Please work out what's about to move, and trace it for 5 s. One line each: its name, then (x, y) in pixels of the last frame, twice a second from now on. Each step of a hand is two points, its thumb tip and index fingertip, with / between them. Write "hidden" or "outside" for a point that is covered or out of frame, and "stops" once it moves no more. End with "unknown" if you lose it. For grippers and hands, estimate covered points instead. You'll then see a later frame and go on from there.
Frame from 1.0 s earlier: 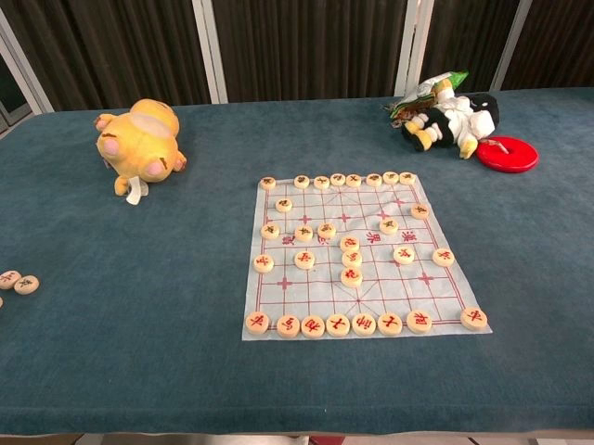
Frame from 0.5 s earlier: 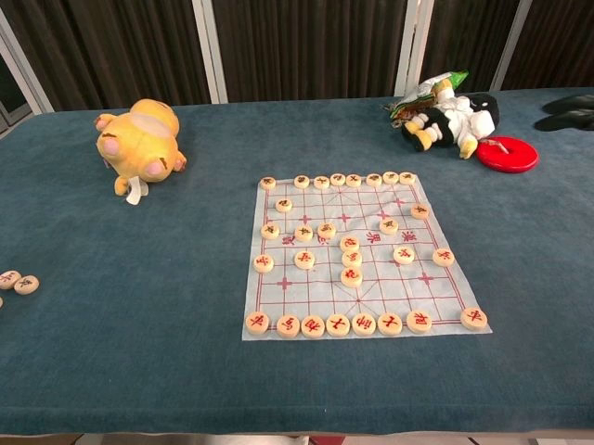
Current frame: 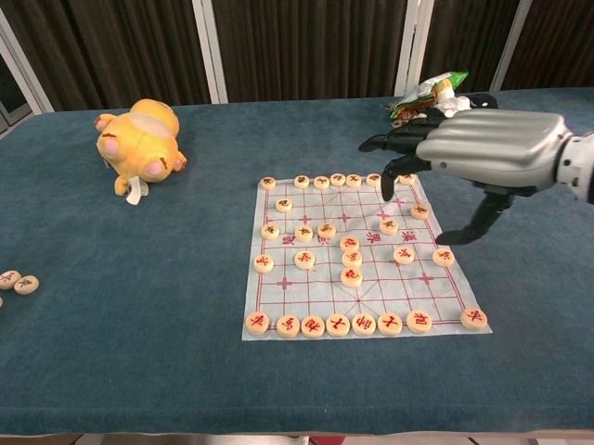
round wooden xiangqi piece with red horse character: (352, 260) (352, 260) (352, 260) (352, 260) (352, 260) (353, 259) (353, 258) (362, 242) (385, 227) (402, 220) (370, 213)
five-fingered robot hand: (437, 241)/(386, 199) (394, 244)/(369, 224) (376, 261)/(350, 242) (365, 268)/(342, 251) (359, 269)/(340, 253) (358, 269)/(343, 255) (357, 268)/(343, 253) (367, 254)/(352, 237) (388, 239)/(373, 222) (406, 231)/(392, 214) (374, 225)/(360, 208)

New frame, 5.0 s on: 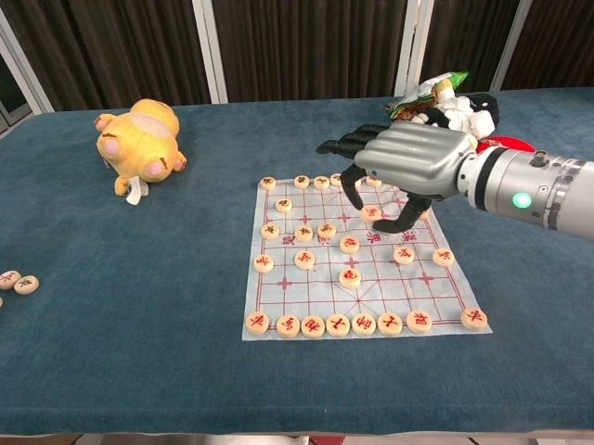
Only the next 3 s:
round wooden xiangqi piece with red horse character: (370, 213) (359, 220) (367, 222) (384, 235) (407, 260) (407, 271) (403, 276)
five-fingered robot hand: (374, 225)/(360, 208) (363, 232)/(349, 215) (371, 233)/(357, 217) (389, 246)/(374, 229) (414, 271)/(397, 254) (413, 282)/(397, 266) (412, 283)/(387, 264)

